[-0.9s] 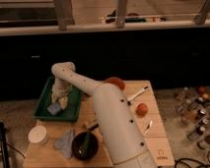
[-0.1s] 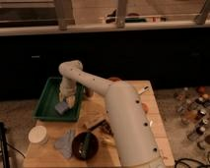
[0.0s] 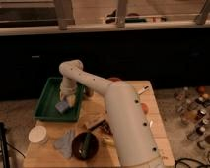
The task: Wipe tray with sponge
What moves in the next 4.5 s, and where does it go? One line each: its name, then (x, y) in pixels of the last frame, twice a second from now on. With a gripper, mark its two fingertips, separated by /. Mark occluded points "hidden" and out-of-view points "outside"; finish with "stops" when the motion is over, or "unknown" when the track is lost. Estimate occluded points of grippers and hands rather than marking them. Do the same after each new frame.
blue sponge: (62, 106) (59, 104) (54, 109) (58, 107) (61, 105) (61, 104) (58, 106) (60, 110) (65, 110) (66, 106)
robot's right gripper: (65, 105)/(64, 104) (62, 103)/(61, 103) (57, 108)/(56, 108) (64, 109)/(63, 109) (68, 105)/(67, 105) (64, 103)/(63, 102) (59, 106)/(58, 106) (62, 110)/(60, 110) (69, 109)/(68, 109) (69, 104)/(68, 104)

